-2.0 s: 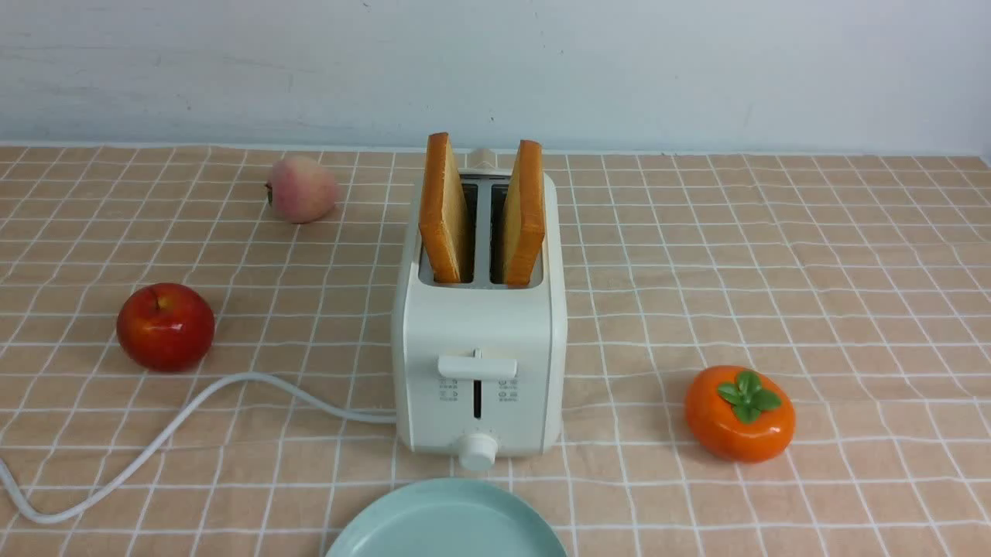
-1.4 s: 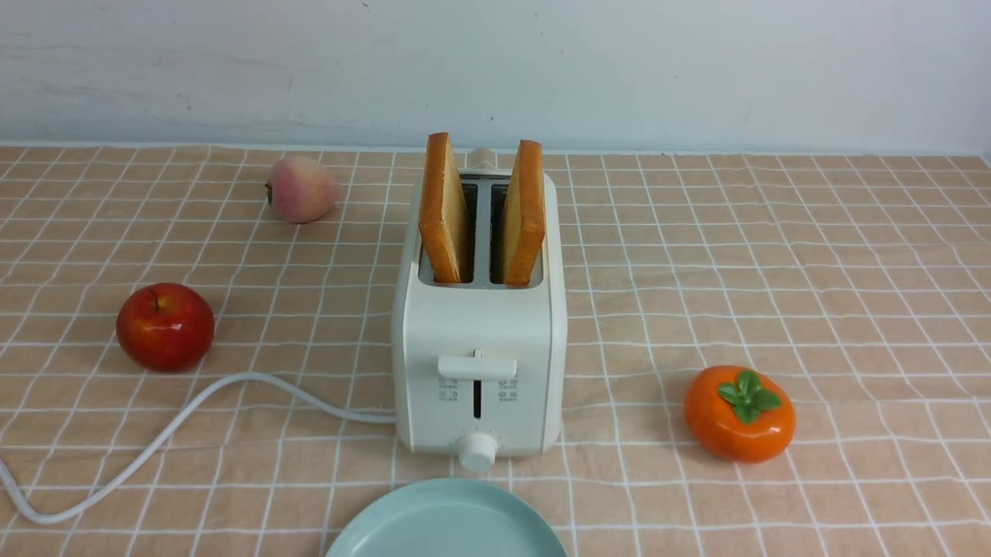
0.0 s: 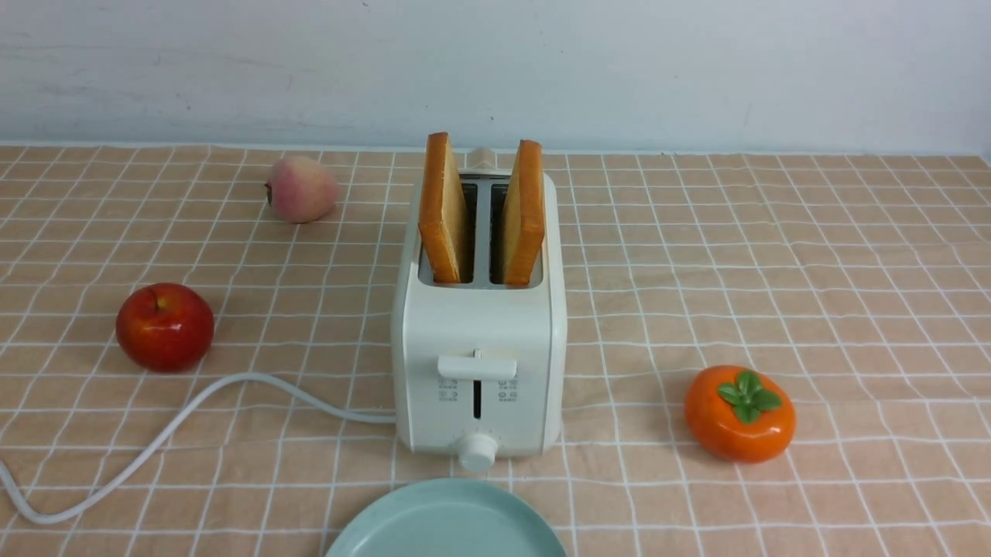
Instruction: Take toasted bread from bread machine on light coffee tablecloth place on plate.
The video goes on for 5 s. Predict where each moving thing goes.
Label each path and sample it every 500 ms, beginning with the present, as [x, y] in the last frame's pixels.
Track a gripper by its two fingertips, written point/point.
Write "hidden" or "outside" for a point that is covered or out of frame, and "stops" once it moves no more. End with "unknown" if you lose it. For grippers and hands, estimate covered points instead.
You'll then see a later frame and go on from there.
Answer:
toasted bread slice: [443, 209] [443, 209] [443, 209] [443, 209] [443, 209] [387, 127] [444, 477] [462, 505] [452, 530] [406, 535] [406, 536]
robot's left gripper: outside outside [221, 269]/[221, 269] [395, 203]/[417, 197] [416, 211]/[461, 203] [354, 94]/[367, 92] [395, 474]/[407, 473] [418, 534]/[429, 535] [385, 555]/outside [329, 548]/[332, 549] [251, 539]/[251, 539]
robot's right gripper: outside outside outside outside [934, 554]/[937, 554] [932, 536]/[936, 536] [919, 518]/[924, 519] stops

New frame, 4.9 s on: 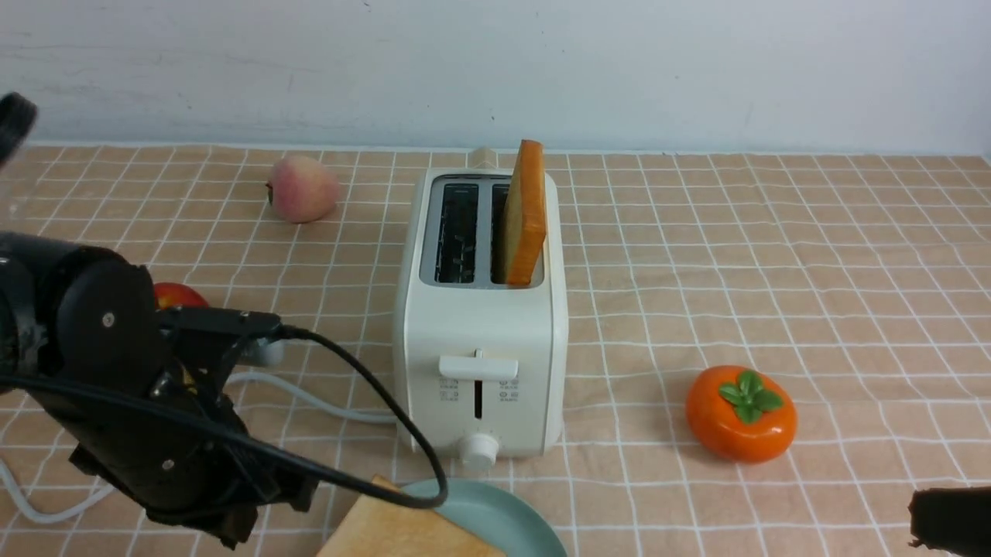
toasted bread slice: [403, 535] [420, 539] [438, 542] [449, 545] stops
toasted bread slice: [525, 213] [525, 213] [525, 213] [525, 213] [526, 216] [592, 151] [567, 227] [452, 427] [398, 533] [414, 534] [430, 537]
robot's left gripper: [249, 527]/[249, 527] outside [209, 512]/[209, 512] outside outside outside outside outside outside outside outside
robot's right gripper: [914, 515]/[923, 517] [913, 515]/[923, 517] [863, 410]/[866, 410] [619, 236]/[646, 242] [500, 217]/[564, 231] [580, 53]/[594, 54] [598, 251]/[610, 249] outside outside [558, 479]/[598, 440] [988, 225]/[988, 225]

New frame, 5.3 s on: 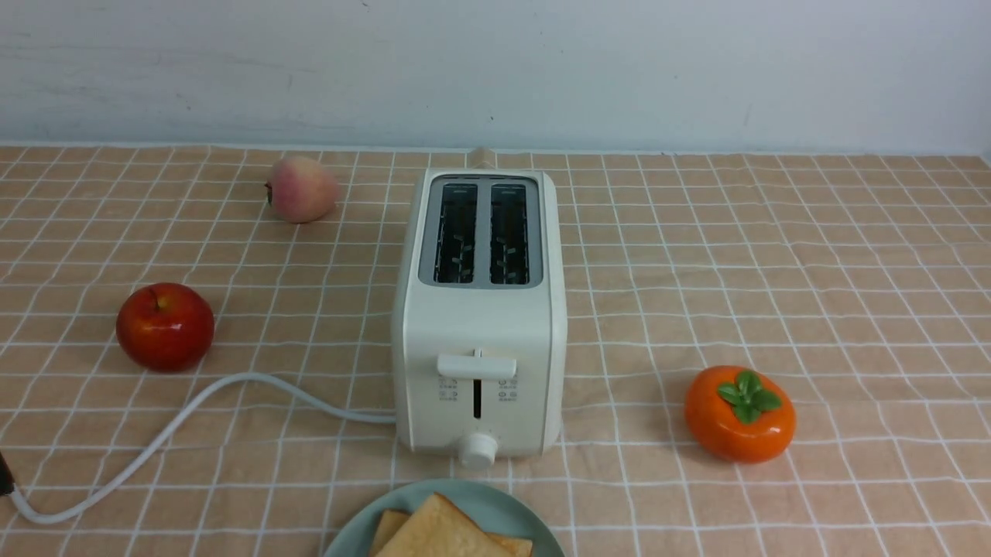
robot's left gripper: outside [0, 429]/[0, 429] outside [12, 485]/[14, 485] outside stops

